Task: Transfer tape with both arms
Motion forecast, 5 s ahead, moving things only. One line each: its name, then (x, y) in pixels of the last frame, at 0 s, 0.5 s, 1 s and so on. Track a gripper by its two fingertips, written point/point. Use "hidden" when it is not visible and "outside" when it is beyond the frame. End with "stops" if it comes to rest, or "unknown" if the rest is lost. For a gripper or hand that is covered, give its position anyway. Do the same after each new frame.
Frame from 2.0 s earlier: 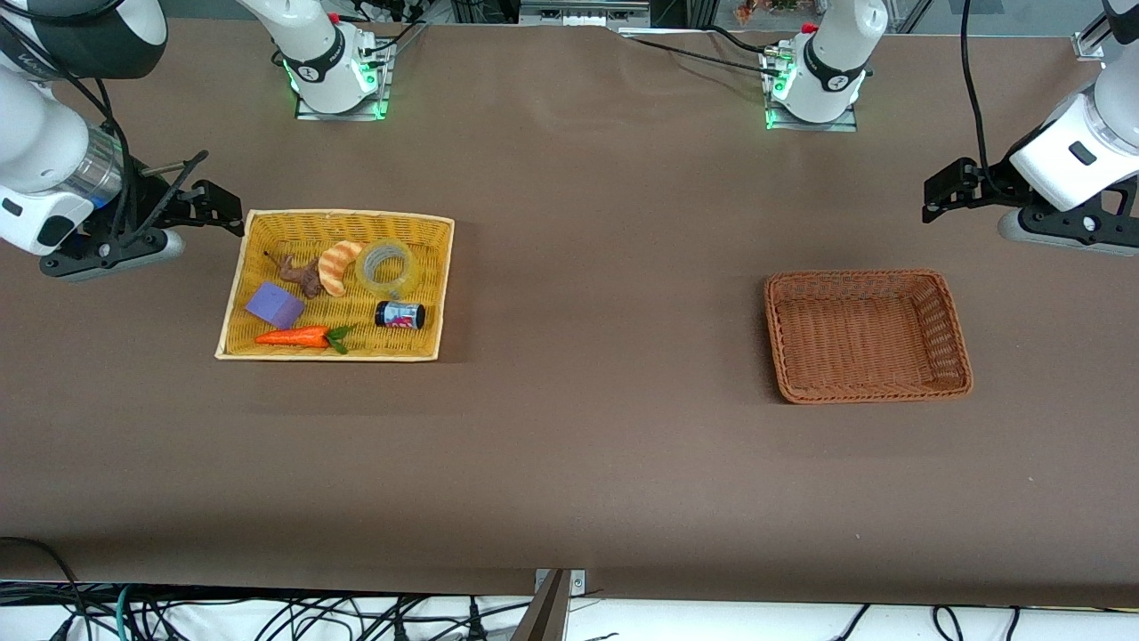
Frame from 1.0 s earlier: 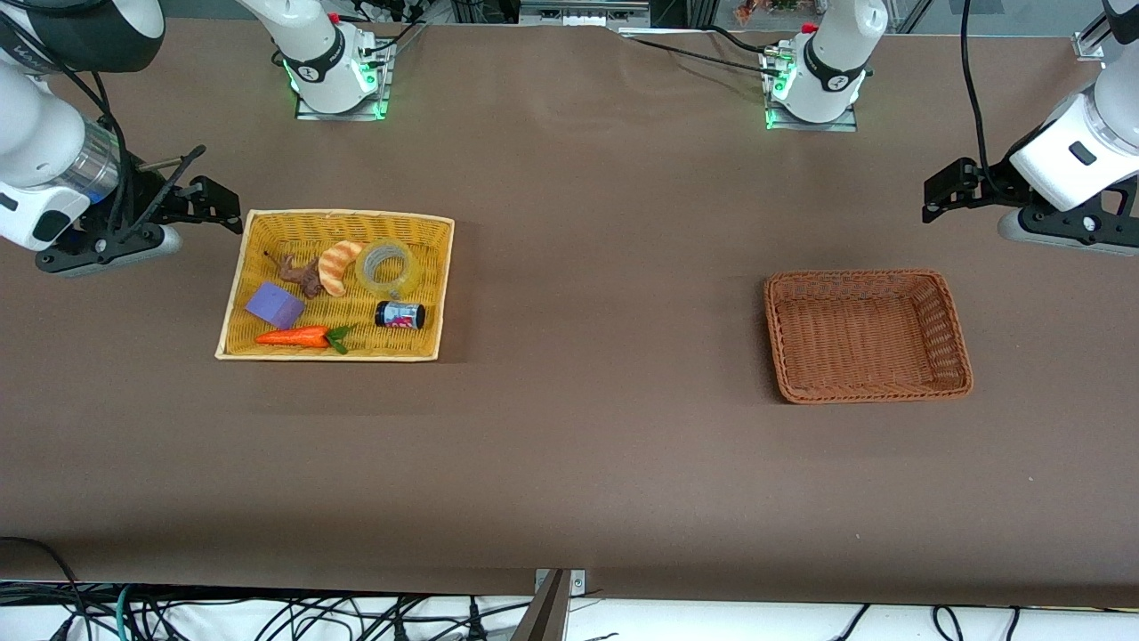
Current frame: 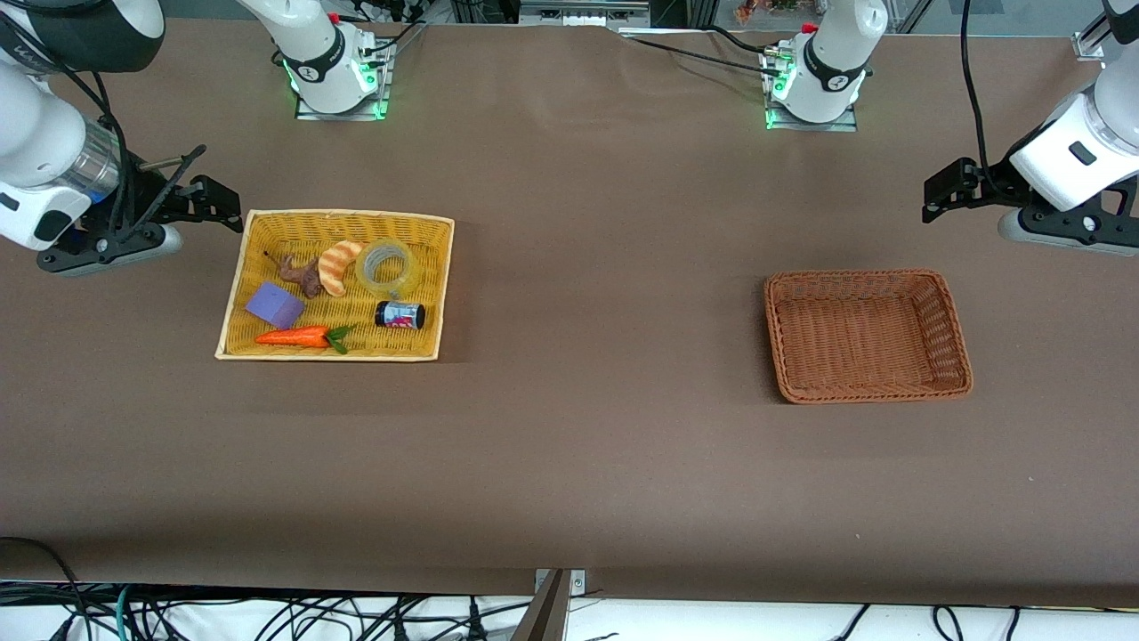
robot's right gripper: (173, 244)/(238, 228) (173, 244)/(238, 227) (174, 242)/(239, 226) (174, 242)/(239, 226) (174, 242)/(239, 226) (183, 242)/(247, 227) (263, 274)/(321, 264) (319, 282)/(367, 274) (334, 276)/(379, 269) (351, 278)/(375, 274) (360, 279)/(371, 278)

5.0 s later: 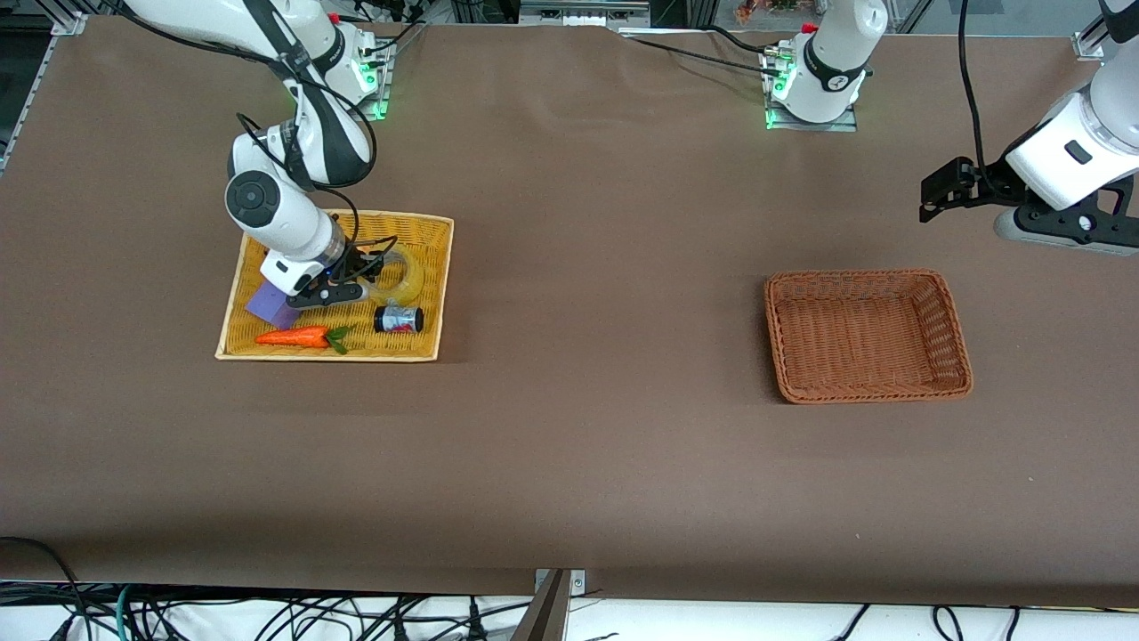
yellowish tape roll: (395, 276) (418, 268) (513, 267) (617, 267) (638, 270) stops
robot's left gripper: (925, 214)/(994, 226) (925, 214)/(994, 226) (925, 214)/(995, 226) (925, 216)/(994, 227) (924, 220)/(992, 231) (924, 220)/(992, 231) (924, 220)/(992, 231) (924, 220)/(992, 231) (921, 221)/(989, 232) (818, 237)/(876, 255) (677, 268)/(725, 286)
robot's right gripper: (361, 279)/(371, 277) (364, 272)/(377, 270) (488, 249)/(500, 248) (587, 259)/(598, 261) (612, 261)/(622, 263) (601, 264)/(636, 273) (541, 280)/(592, 290) (414, 276)/(474, 274) (263, 250)/(328, 234) (187, 241)/(252, 220) (189, 241)/(253, 220)

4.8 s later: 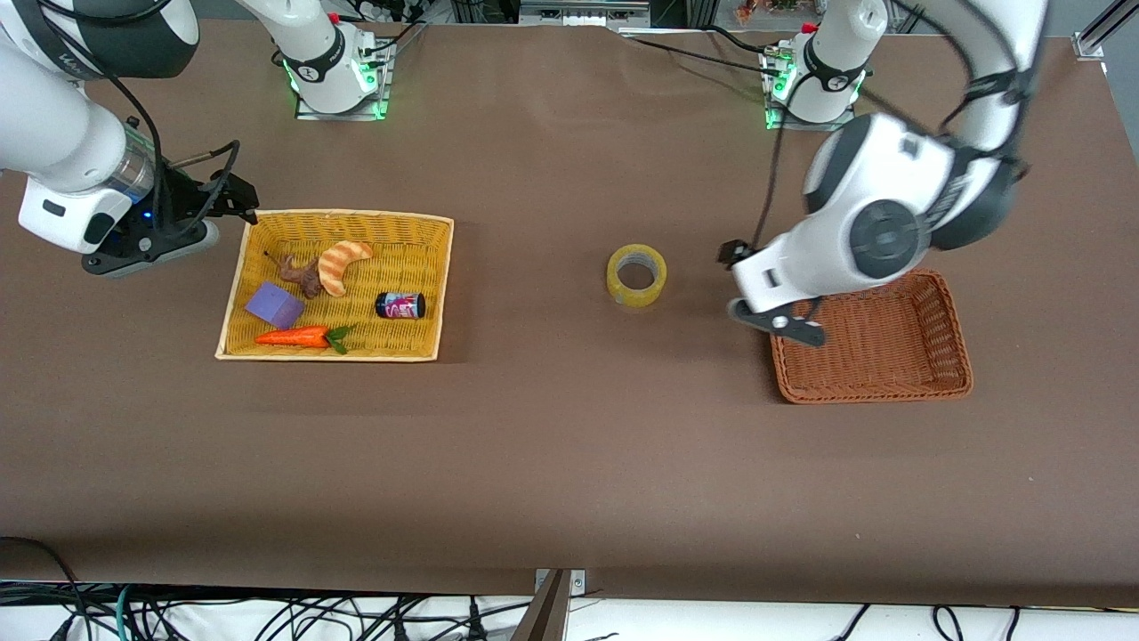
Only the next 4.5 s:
yellowish tape roll: (635, 276) (635, 276) (635, 276) hidden hidden (829, 333) stops
robot's left gripper: (735, 260)/(786, 280) (636, 256)/(679, 274) (640, 275)/(675, 290) (657, 282)/(666, 286) (747, 292)/(758, 298) (849, 336)/(859, 343) (835, 336)/(861, 356) (868, 292)/(923, 326) (914, 254)/(983, 262) (917, 242)/(982, 245)

